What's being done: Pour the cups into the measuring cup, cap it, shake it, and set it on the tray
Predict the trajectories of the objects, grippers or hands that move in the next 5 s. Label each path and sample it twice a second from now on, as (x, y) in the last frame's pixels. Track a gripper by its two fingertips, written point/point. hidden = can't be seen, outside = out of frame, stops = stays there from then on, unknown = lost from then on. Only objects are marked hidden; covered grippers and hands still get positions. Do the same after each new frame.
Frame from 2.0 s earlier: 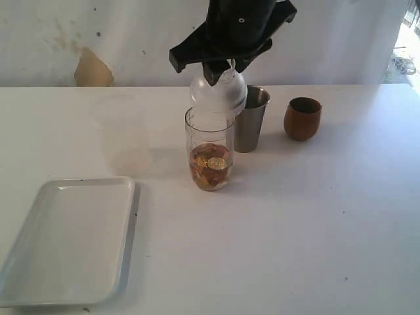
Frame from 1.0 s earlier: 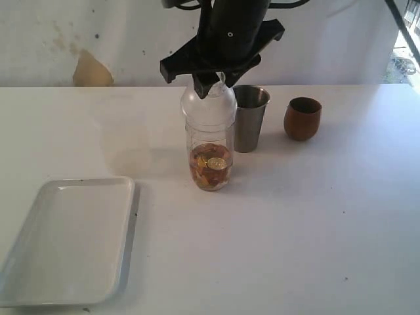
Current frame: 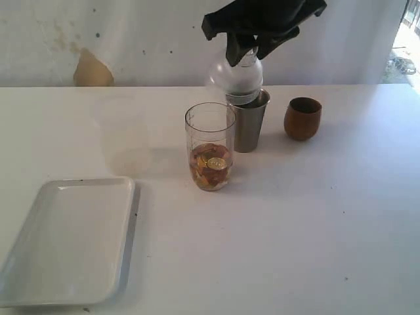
clear domed shaker lid: (237, 73) (216, 101) (212, 109) stops
robot's right gripper: (228, 62)/(253, 56) (205, 95)/(228, 89) (204, 98)/(227, 92) (204, 98)/(227, 92) (198, 99)/(232, 90) (195, 81)/(230, 73) (209, 55)/(209, 54) (201, 80)/(202, 80) (201, 80)/(201, 80) (201, 81)/(201, 81) (205, 64)/(205, 64)

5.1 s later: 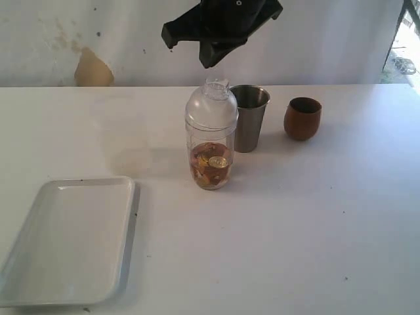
robot's right gripper: (205, 63)/(205, 63) (212, 77)/(212, 77) (216, 89)/(216, 88) (217, 89)/(217, 89) (212, 86)/(222, 81) (201, 65)/(237, 51) (205, 95)/(239, 81) (209, 98)/(232, 89) (207, 100)/(228, 91) (203, 104)/(224, 94) (204, 109)/(225, 99)

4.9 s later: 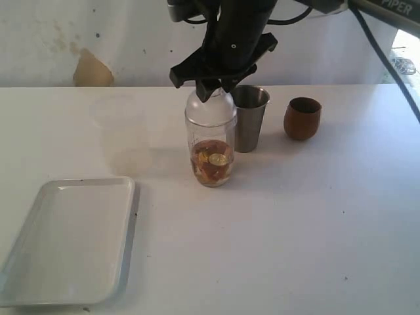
robot's right gripper: (204, 107)/(225, 98) (204, 107)/(225, 96) (207, 122)/(237, 105) (207, 79)/(242, 60) (184, 93)/(234, 64) (170, 54)/(226, 27) (192, 130)/(248, 98) (187, 167)/(237, 134) (184, 154)/(235, 132) (194, 142)/(245, 129) (185, 140)/(234, 127)

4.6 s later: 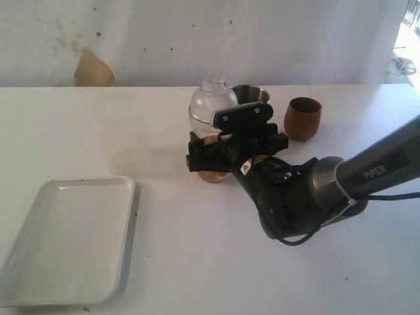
clear domed shaker lid: (214, 104) (214, 103) (208, 104) (194, 107) (194, 104) (180, 101) (156, 84) (158, 67) (174, 59) (184, 60) (188, 45)
clear measuring shaker cup: (213, 142) (213, 142) (209, 143) (198, 146) (196, 145) (187, 142) (168, 132) (168, 123) (181, 117) (192, 116) (204, 94)
robot's right gripper: (192, 138)/(243, 125) (184, 139)/(234, 127) (184, 137)/(234, 126) (185, 138)/(227, 126) (178, 138)/(219, 124) (173, 131)/(215, 121) (159, 96)/(204, 81) (143, 109)/(188, 86) (150, 111)/(195, 88) (159, 111)/(205, 91) (183, 84)/(222, 60)

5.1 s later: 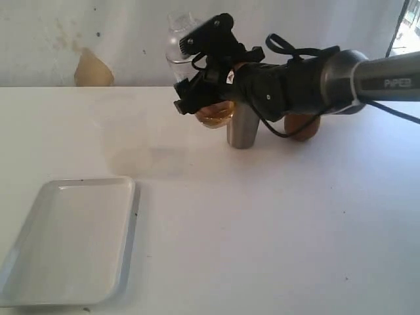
clear domed shaker lid: (188, 41) (160, 29) (136, 25) (136, 43) (147, 34) (183, 22) (170, 32) (148, 46) (148, 55) (150, 62) (149, 65)
clear measuring shaker cup: (206, 89) (183, 72) (165, 61) (170, 70) (178, 63) (209, 53) (200, 57) (184, 59) (185, 59) (187, 54) (187, 49)
robot's right gripper: (180, 87)/(216, 61) (147, 81)/(182, 52) (140, 66)/(170, 31) (145, 74)/(166, 33) (151, 72)/(174, 33) (191, 57)/(215, 20) (179, 64)/(199, 23) (169, 73)/(180, 29) (174, 75)/(176, 30) (178, 75)/(172, 31) (179, 72)/(168, 28)

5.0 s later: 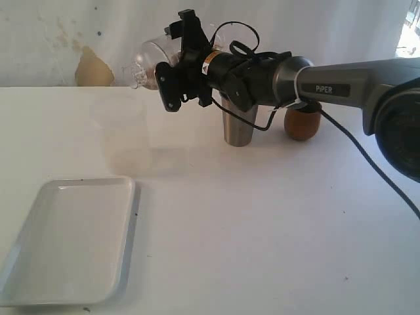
clear measuring shaker cup: (187, 49) (186, 43) (186, 37) (185, 36) (185, 34) (184, 33) (184, 33) (185, 34) (185, 30) stops
robot's right gripper: (179, 72)/(168, 28) (178, 67)/(166, 24) (178, 63)/(164, 20) (178, 61)/(163, 19) (177, 59)/(163, 17) (176, 59)/(163, 15) (176, 58)/(162, 16) (180, 57)/(162, 18) (181, 51)/(161, 12) (182, 48)/(161, 11) (182, 47)/(161, 10)

